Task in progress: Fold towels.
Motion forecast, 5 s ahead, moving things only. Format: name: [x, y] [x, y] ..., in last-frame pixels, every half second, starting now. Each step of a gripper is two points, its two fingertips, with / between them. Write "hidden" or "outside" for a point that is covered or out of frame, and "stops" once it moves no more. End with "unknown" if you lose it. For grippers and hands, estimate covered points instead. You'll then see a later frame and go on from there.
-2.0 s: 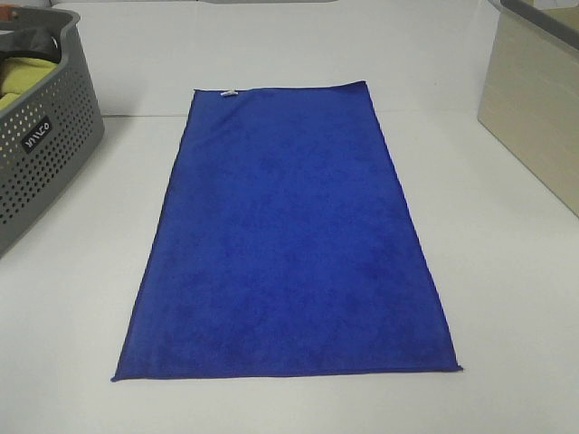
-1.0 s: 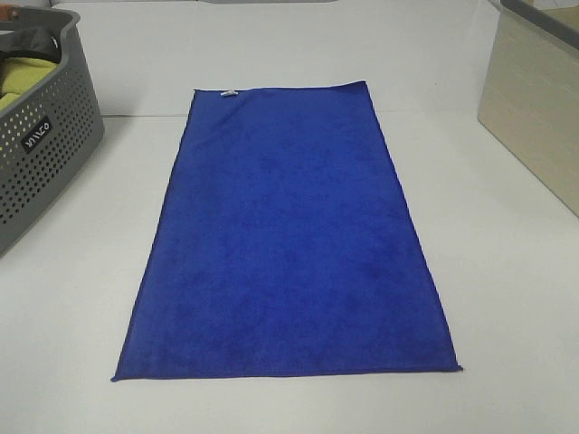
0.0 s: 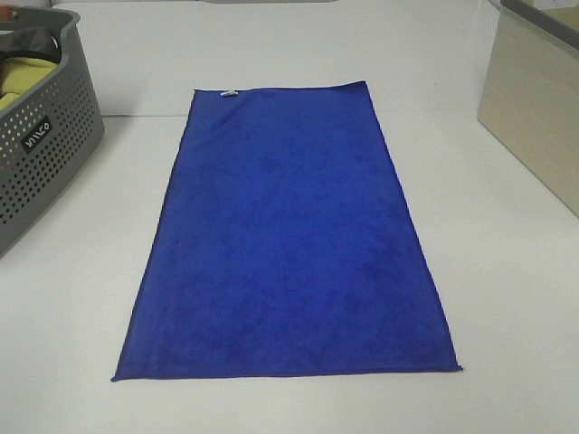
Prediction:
left gripper: outside outside outside outside outside outside outside [139, 354]/[90, 369] [165, 339]/[120, 353] [170, 331]/[148, 340] [150, 335]/[146, 342]
right gripper: outside outside outside outside outside outside outside [429, 315]/[485, 335] [398, 321]/[452, 339] [398, 327]/[423, 339] [413, 335]/[417, 344]

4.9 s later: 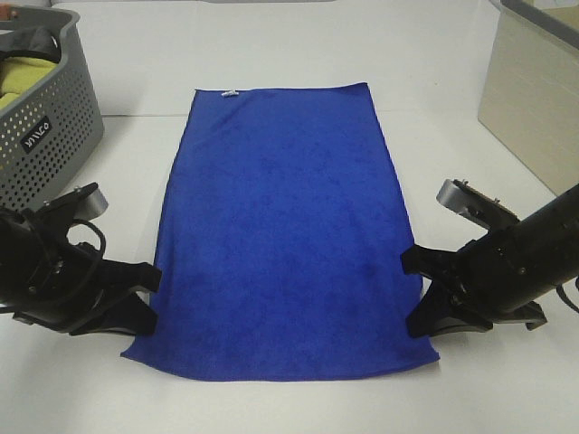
blue towel: [284, 244] [286, 285] [283, 246] [283, 212] [282, 189] [282, 167] [282, 163] [282, 167] [283, 171] stops
left gripper: [155, 325]/[150, 332] [122, 398]/[117, 409] [127, 315]/[123, 325] [159, 202]/[156, 209] [171, 146]/[168, 152] [177, 104]/[174, 110] [179, 110]/[167, 119] [179, 140]/[155, 153] [179, 170]/[142, 187] [186, 185]/[148, 199] [195, 198]/[157, 207]
right gripper: [408, 325]/[412, 334] [444, 399]/[449, 411] [431, 294]/[435, 305] [389, 181]/[393, 189] [378, 139]/[381, 146] [375, 115]/[378, 121] [374, 118]/[387, 127] [375, 136]/[402, 149] [375, 153]/[417, 171] [374, 167]/[416, 184] [372, 179]/[413, 197]

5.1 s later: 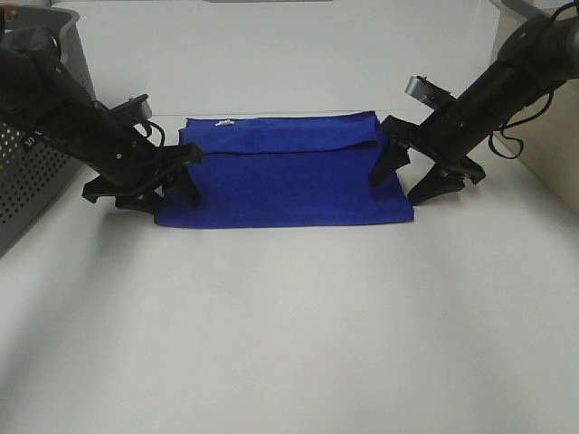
blue towel: [283, 172] [287, 172] [286, 194] [284, 222] [290, 182] [284, 173] [282, 184] [288, 185] [297, 184] stops
left gripper: [197, 202]/[159, 209] [195, 209]/[187, 212] [180, 235]/[175, 238] [165, 250]/[159, 255] [178, 171]/[174, 175] [180, 143]/[175, 149] [181, 161]/[175, 166] [196, 154]/[141, 169] [196, 169]/[141, 186] [212, 174]/[164, 193] [216, 174]/[177, 188]
right gripper: [372, 183]/[412, 200] [377, 194]/[383, 200] [395, 207]/[400, 212] [406, 243]/[410, 249] [403, 146]/[406, 152] [389, 143]/[393, 149] [381, 163]/[388, 167] [367, 159]/[417, 179] [374, 150]/[426, 167] stops

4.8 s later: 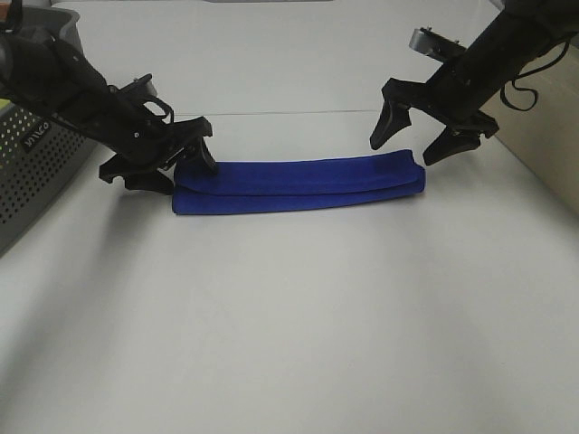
blue towel: [298, 184] [299, 184] [283, 179] [265, 173] [256, 170] [273, 176] [290, 181] [299, 184] [299, 184] [302, 184] [307, 184]
left gripper: [216, 172]/[173, 191] [216, 178]/[183, 185] [213, 154]/[187, 158] [210, 129]/[191, 129] [221, 106]/[203, 107] [267, 88]/[240, 103] [314, 70]/[276, 98] [300, 43]/[260, 79] [252, 22]/[214, 58] [253, 25]/[214, 60] [245, 29]/[204, 59]
right gripper: [374, 146]/[426, 162] [374, 146]/[426, 163] [374, 147]/[426, 165] [374, 149]/[427, 167] [372, 150]/[425, 169] [366, 146]/[419, 169] [360, 143]/[412, 169] [314, 127]/[361, 158] [262, 123]/[303, 158] [284, 149]/[324, 179] [318, 148]/[362, 168]

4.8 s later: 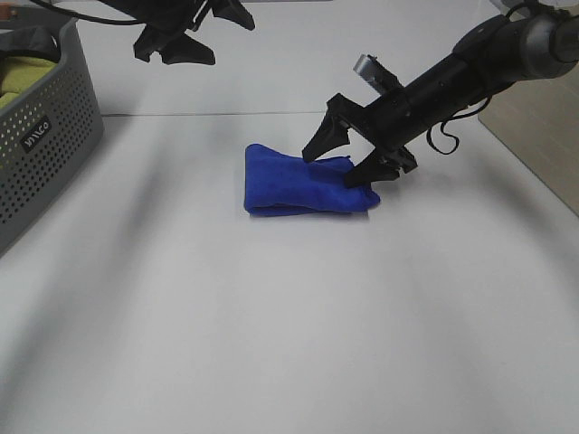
left gripper: [253, 26]/[214, 61] [234, 33]/[189, 55] [193, 16]/[135, 21] [71, 45]/[37, 43] outside outside outside outside outside outside outside
right gripper: [306, 158]/[346, 183] [337, 132]/[385, 147] [371, 101]/[425, 113] [454, 88]/[522, 96] outside outside outside outside outside outside outside

